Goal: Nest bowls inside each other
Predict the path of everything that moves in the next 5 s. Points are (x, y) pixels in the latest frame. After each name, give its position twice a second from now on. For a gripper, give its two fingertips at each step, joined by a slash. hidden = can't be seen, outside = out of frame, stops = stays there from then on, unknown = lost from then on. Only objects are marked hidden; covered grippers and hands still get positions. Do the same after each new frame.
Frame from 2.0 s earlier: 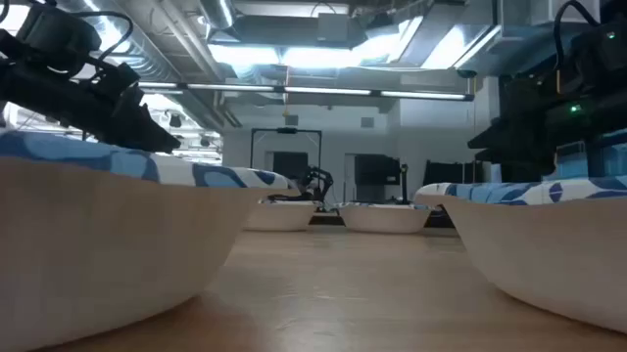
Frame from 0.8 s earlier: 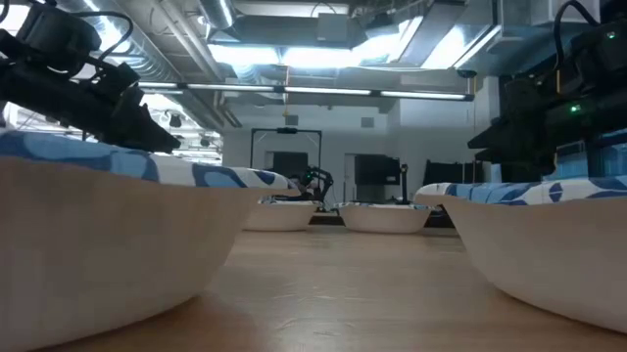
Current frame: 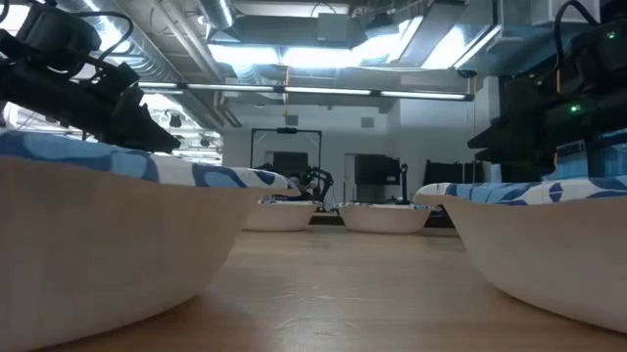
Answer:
robot's right gripper: (467, 146)/(474, 157) (466, 145)/(473, 155) (466, 141)/(473, 151) (461, 115)/(465, 126) (460, 99)/(460, 111) (482, 159)/(484, 168) (486, 175)/(491, 184) (477, 170)/(484, 183) (457, 159)/(467, 176) (510, 225)/(514, 226) (504, 226)/(505, 227)

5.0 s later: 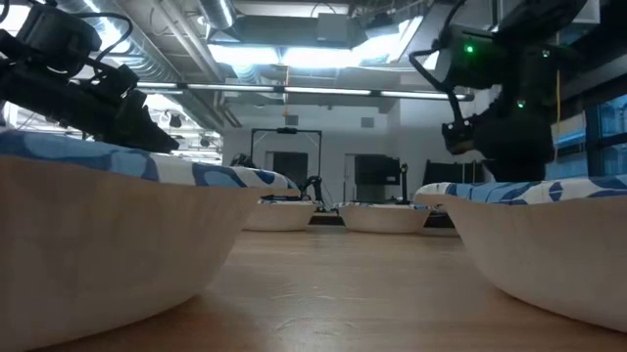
blue-patterned paper bowl: (384, 217) (366, 205) (370, 215) (371, 217) (371, 217) (371, 217) (371, 217) (371, 217) (386, 219) (391, 220) (391, 220)
blue-patterned paper bowl: hidden (470, 186) (438, 134) (403, 119) (393, 178) (369, 183) (370, 186) (368, 196) (385, 189) (392, 188) (392, 188)
robot's right gripper: (504, 226)/(505, 227) (459, 173)/(459, 173) (429, 113)/(429, 113) (393, 108)/(394, 108) (386, 176)/(386, 176) (365, 180)/(365, 180) (366, 183)/(366, 182) (368, 183)/(370, 181) (387, 162)/(384, 167) (425, 127)/(418, 133) (501, 78)/(484, 100)

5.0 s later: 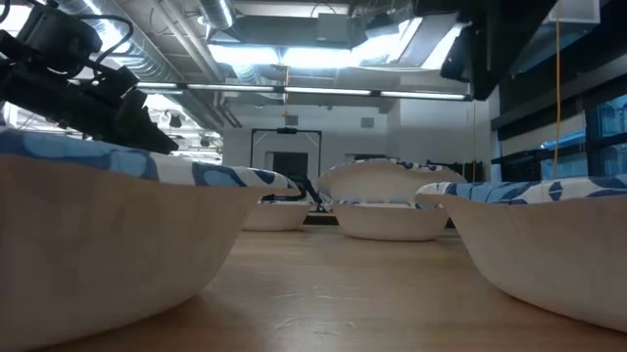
blue-patterned paper bowl: (392, 188) (392, 188) (392, 188) (392, 188) (392, 188) (392, 188) (392, 191) (393, 204) (393, 211) stops
blue-patterned paper bowl: (578, 244) (578, 244) (578, 244) (577, 220) (511, 114) (383, 90) (391, 126) (393, 154) (389, 174) (389, 198) (390, 207)
robot's right gripper: (501, 78)/(484, 100) (569, 142)/(548, 165) (607, 213)/(579, 229) (594, 223)/(592, 224) (487, 116)/(486, 116) (387, 84)/(387, 84) (405, 124)/(405, 125) (414, 154)/(414, 154) (402, 162)/(402, 163) (403, 165)/(405, 170) (456, 98)/(451, 111)

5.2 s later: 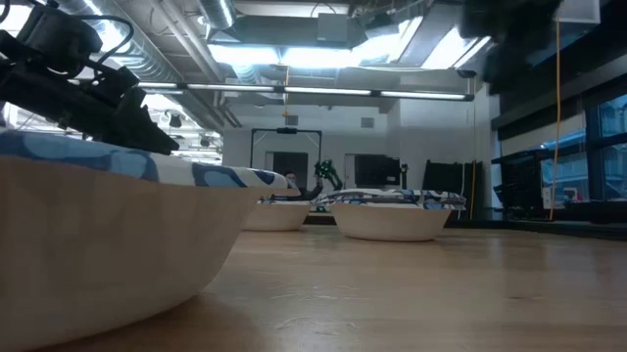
blue-patterned paper bowl: hidden hidden hidden hidden hidden hidden (568, 131) (423, 109) (395, 164) (394, 198) (394, 199)
robot's right gripper: (498, 78)/(491, 95) outside outside outside outside outside (553, 150)/(553, 150) (412, 119)/(412, 119) (412, 156)/(412, 156) (414, 189)/(414, 189) (409, 182)/(414, 193)

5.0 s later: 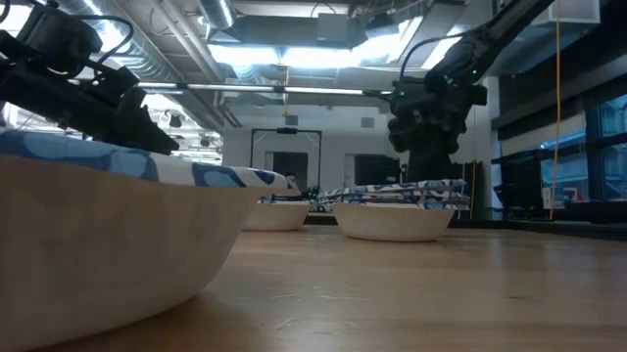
blue-patterned paper bowl: (269, 215) (269, 215) (269, 215) (269, 215) (269, 215) (269, 215) (269, 215) (269, 214) (266, 210) (262, 205) (266, 194)
robot's right gripper: (409, 182)/(414, 193) (360, 109)/(365, 120) (328, 89)/(332, 102) (318, 147)/(325, 159) (313, 171)/(322, 182) (312, 172)/(322, 184) (313, 187)/(324, 198) (308, 186)/(319, 198) (308, 202)/(319, 214) (300, 192)/(302, 195) (304, 187)/(304, 187)

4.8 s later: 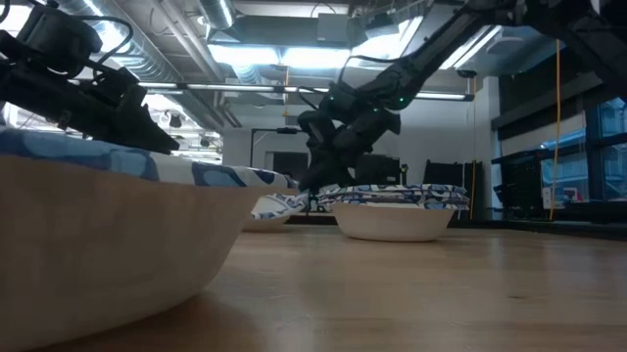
blue-patterned paper bowl: (261, 202) (276, 176) (312, 132) (377, 125) (389, 162) (393, 184) (394, 195) stops
robot's left gripper: (170, 153)/(178, 147) (170, 153)/(178, 147) (170, 153)/(178, 147) (170, 153)/(178, 147) (170, 153)/(178, 147) (170, 153)/(178, 147) (171, 153)/(178, 147) (141, 154)/(155, 145) (93, 171)/(115, 164) (114, 181)/(134, 172) (123, 189)/(142, 179)
robot's right gripper: (300, 190)/(301, 191) (314, 165)/(314, 165) (350, 113)/(350, 113) (421, 109)/(421, 109) (428, 154)/(428, 154) (428, 158)/(431, 163) (404, 143)/(412, 155) (386, 110)/(392, 124) stops

